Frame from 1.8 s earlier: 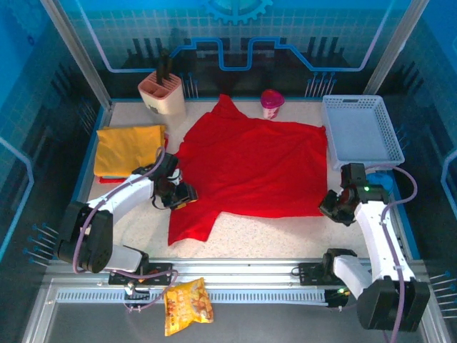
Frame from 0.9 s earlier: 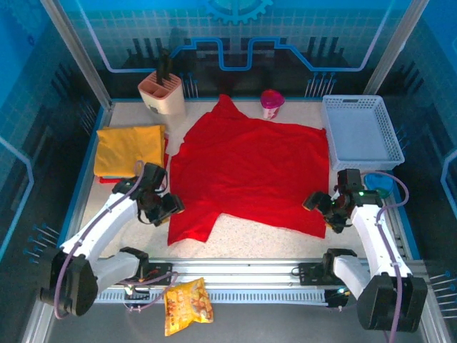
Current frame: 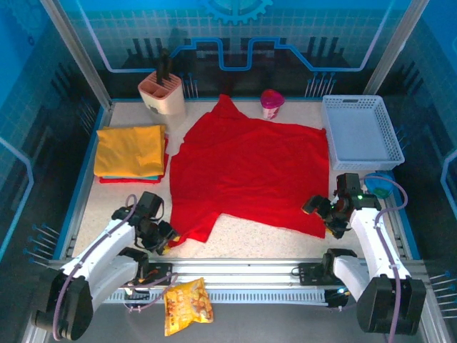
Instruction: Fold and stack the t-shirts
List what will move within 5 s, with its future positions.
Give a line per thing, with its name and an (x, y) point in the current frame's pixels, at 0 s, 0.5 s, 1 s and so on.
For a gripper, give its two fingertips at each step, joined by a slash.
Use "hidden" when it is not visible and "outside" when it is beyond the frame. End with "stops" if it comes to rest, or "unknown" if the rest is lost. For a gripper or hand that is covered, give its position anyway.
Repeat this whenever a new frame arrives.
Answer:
red t-shirt: (245, 171) (245, 171) (246, 171) (246, 170) (246, 170) (246, 170) (243, 154) (240, 157) (240, 178) (239, 198) (240, 203)
robot's left gripper: (159, 242)/(167, 236) (162, 239)/(169, 236) (164, 212)/(165, 212) (167, 195)/(167, 195) (166, 193)/(166, 193) (165, 195)/(165, 195) (156, 165)/(156, 164) (132, 121)/(132, 121) (79, 75)/(79, 75) (153, 70)/(154, 70) (180, 93)/(180, 93)
robot's right gripper: (310, 208)/(328, 226) (310, 209)/(328, 227) (309, 219)/(327, 238) (313, 224)/(325, 237) (314, 223)/(325, 233) (316, 225)/(316, 225) (326, 176)/(326, 176) (354, 142)/(354, 142) (376, 134)/(377, 134) (336, 137)/(337, 138) (309, 132)/(309, 132)

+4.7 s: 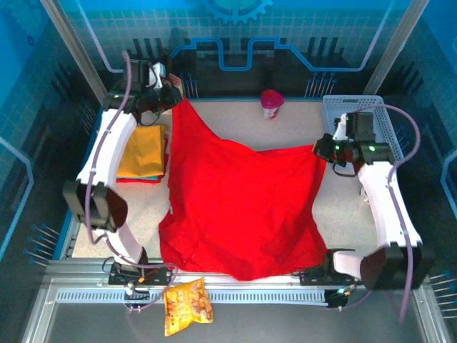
red t-shirt: (238, 207) (243, 199) (247, 191) (252, 182) stops
robot's left gripper: (168, 92)/(168, 92) (180, 94)/(180, 94) (176, 128)/(176, 128) (175, 152)/(175, 152) (170, 160)/(170, 160) (170, 168)/(170, 168) (166, 183)/(172, 180) (185, 167)/(192, 167) (200, 175)/(204, 176) (199, 172)/(202, 173) (205, 173)/(208, 175)
robot's right gripper: (319, 144)/(320, 145) (308, 131)/(308, 131) (321, 137)/(322, 137) (322, 146)/(322, 147) (324, 154)/(324, 154) (322, 153)/(327, 156) (312, 150)/(324, 155) (298, 165)/(312, 172) (298, 163)/(311, 169) stops

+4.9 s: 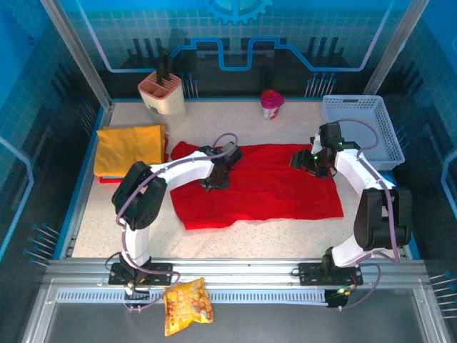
robot's left gripper: (205, 174)/(208, 175) (201, 171)/(204, 173) (198, 170)/(203, 172) (197, 172)/(199, 173) (196, 170)/(196, 170) (200, 166)/(200, 166) (196, 180)/(198, 181) (191, 175)/(197, 176) (204, 178)/(211, 182) (205, 182)/(210, 186) (214, 187)/(214, 187)

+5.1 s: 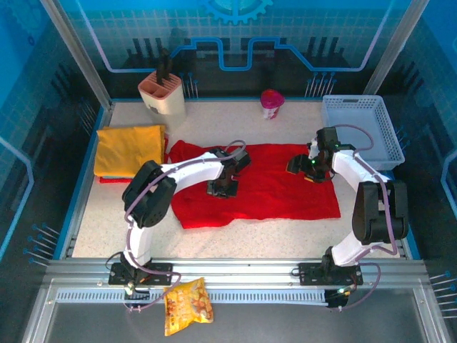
red t-shirt: (250, 184) (250, 184) (250, 184) (250, 184) (250, 184) (250, 184) (250, 184) (248, 184) (248, 184) (248, 183) (250, 170)
robot's left gripper: (216, 186)/(216, 186) (215, 180)/(224, 183) (176, 143)/(192, 146) (166, 131)/(177, 131) (167, 139)/(176, 139) (172, 142)/(173, 142) (167, 145)/(167, 145) (157, 144)/(165, 142) (181, 136)/(192, 135) (194, 153)/(203, 153) (203, 134)/(212, 133)
robot's right gripper: (292, 168)/(307, 175) (292, 168)/(307, 175) (298, 144)/(318, 153) (297, 144)/(317, 153) (297, 145)/(316, 153) (297, 145)/(315, 153) (304, 148)/(319, 156) (307, 147)/(322, 156) (301, 137)/(319, 144) (282, 153)/(299, 160) (283, 139)/(299, 147)

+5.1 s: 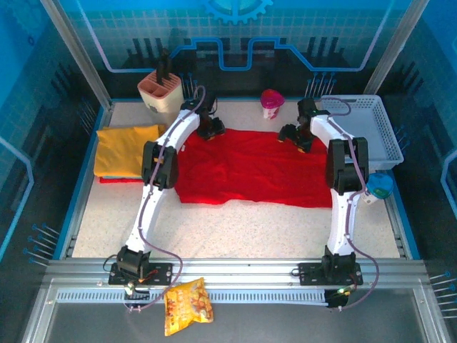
robot's left gripper: (204, 131)/(213, 131) (194, 131)/(206, 131) (172, 174)/(185, 173) (166, 203)/(180, 199) (178, 192)/(186, 189) (187, 168)/(187, 168) (194, 158)/(204, 154) (172, 168)/(185, 164) (175, 193)/(185, 189) (176, 190)/(185, 185) (177, 178)/(185, 174)
robot's right gripper: (284, 138)/(300, 147) (283, 129)/(303, 139) (292, 161)/(314, 171) (309, 198)/(328, 210) (319, 199)/(334, 210) (326, 194)/(326, 195) (324, 190)/(325, 191) stops

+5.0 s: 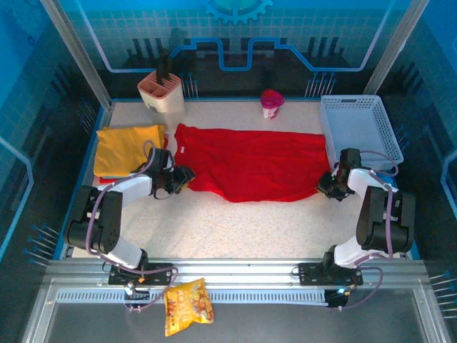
red t-shirt: (251, 164) (251, 164) (249, 166) (242, 172) stops
robot's left gripper: (177, 178)/(185, 174) (177, 181)/(185, 177) (184, 176)/(184, 176) (174, 185)/(178, 184) (174, 199)/(183, 195) (170, 189)/(185, 187) (187, 173)/(199, 177) (186, 186)/(193, 188) (197, 186)/(197, 186) (189, 172)/(200, 175) (188, 175)/(196, 178)

